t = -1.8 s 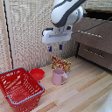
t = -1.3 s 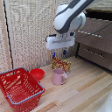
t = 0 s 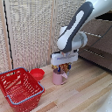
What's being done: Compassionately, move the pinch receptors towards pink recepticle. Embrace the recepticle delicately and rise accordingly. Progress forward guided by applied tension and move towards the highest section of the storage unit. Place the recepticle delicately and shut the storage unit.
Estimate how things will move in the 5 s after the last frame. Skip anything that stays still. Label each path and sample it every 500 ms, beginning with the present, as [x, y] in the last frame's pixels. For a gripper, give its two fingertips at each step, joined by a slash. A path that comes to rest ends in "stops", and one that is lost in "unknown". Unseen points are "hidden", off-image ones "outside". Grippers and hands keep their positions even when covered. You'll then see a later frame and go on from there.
pink mug: [59, 77] [59, 77] [59, 77] [60, 76] [60, 70] [59, 60] [58, 49] [59, 36] [62, 21] [65, 6] hidden
gripper: [70, 68]/[61, 70] [69, 72]/[60, 74] [67, 72]/[62, 73] [65, 73]/[64, 73] [67, 67]/[67, 67] [65, 59]/[65, 59] [62, 48]/[61, 48] [61, 34]/[60, 34] [65, 18]/[64, 18] [70, 3]/[69, 3] outside

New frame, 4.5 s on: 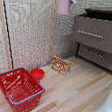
pink mug: [65, 6] hidden hidden hidden [99, 0] [101, 1] [100, 10] [99, 15] hidden hidden hidden
gripper: [70, 3]/[69, 3] outside outside outside outside outside [109, 2]/[108, 2] [110, 3]/[105, 5] outside/[96, 3] outside outside

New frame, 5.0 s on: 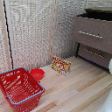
gripper: outside outside outside/[89, 1] [100, 0]/[87, 9] [97, 9]/[85, 19] [94, 14]/[85, 25] [92, 18]/[86, 29] [91, 21]/[86, 33] [84, 33]/[81, 43] [86, 31]/[84, 41] [91, 29]/[89, 39]

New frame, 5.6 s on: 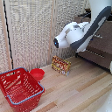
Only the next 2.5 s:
brown fabric drawer: [94, 33] [96, 31] [97, 29] [100, 27] [102, 27] [102, 27]
gripper: [92, 32]/[91, 39] [92, 33]/[92, 35] [97, 29]/[97, 31] [103, 27]/[103, 29] [107, 26]/[107, 28] [104, 27]/[104, 30]

